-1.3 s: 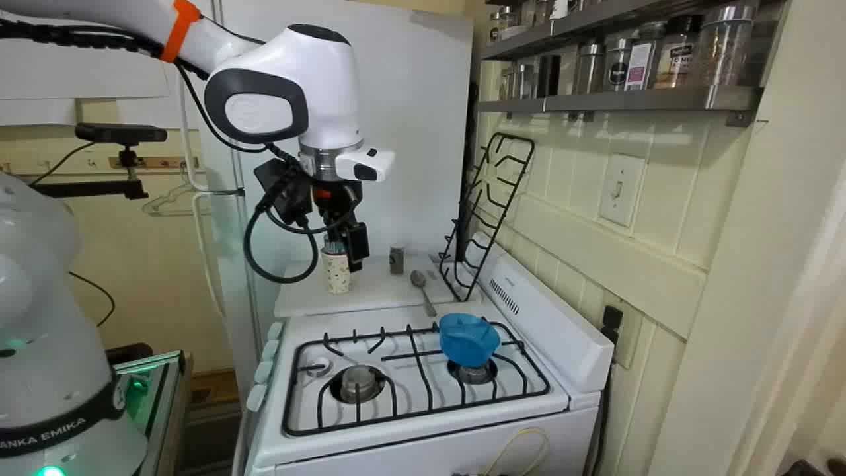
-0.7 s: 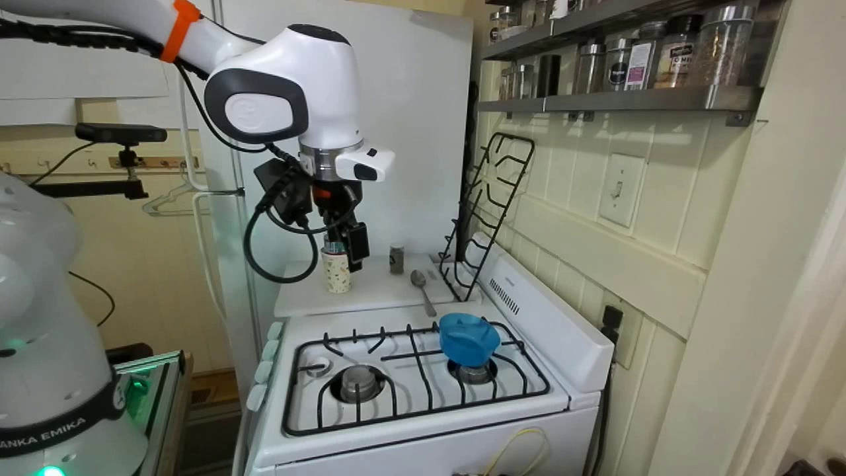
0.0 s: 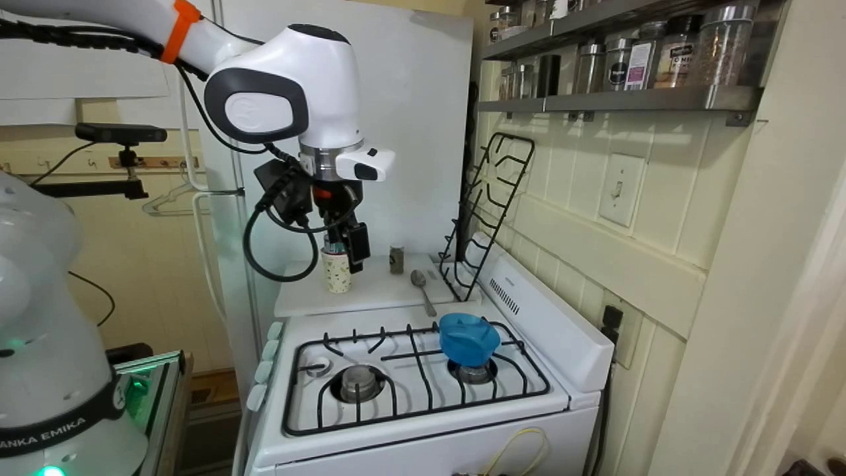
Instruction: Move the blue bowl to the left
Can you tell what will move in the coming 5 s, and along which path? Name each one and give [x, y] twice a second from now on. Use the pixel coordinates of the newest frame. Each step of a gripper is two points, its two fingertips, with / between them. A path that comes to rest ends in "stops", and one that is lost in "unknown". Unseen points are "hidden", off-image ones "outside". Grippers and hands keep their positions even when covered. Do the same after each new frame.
gripper: [356, 271]/[336, 245] [378, 301]/[348, 283] [407, 302]/[366, 292] [418, 290]/[376, 285] [435, 276]/[392, 276] [448, 287]/[403, 290] [458, 304]/[414, 305] [465, 304]/[420, 306] [464, 307]/[420, 308] [463, 326]/[431, 326] [449, 327]/[442, 327]

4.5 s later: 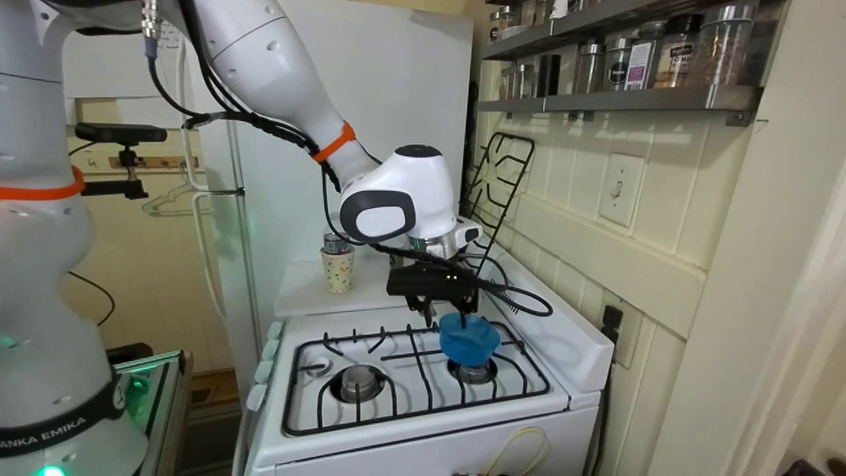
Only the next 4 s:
blue bowl: [468, 340] [469, 340] [450, 309] [430, 277] [420, 270] [403, 262] [385, 255] [385, 268] [386, 282]
gripper: [463, 325]/[430, 325] [450, 327]/[442, 327] [442, 315]/[441, 315] [406, 278]/[404, 278] [399, 273]/[397, 273] [382, 265]/[381, 266] [367, 261]/[366, 261] [376, 276]/[374, 277] [367, 284]/[363, 285]

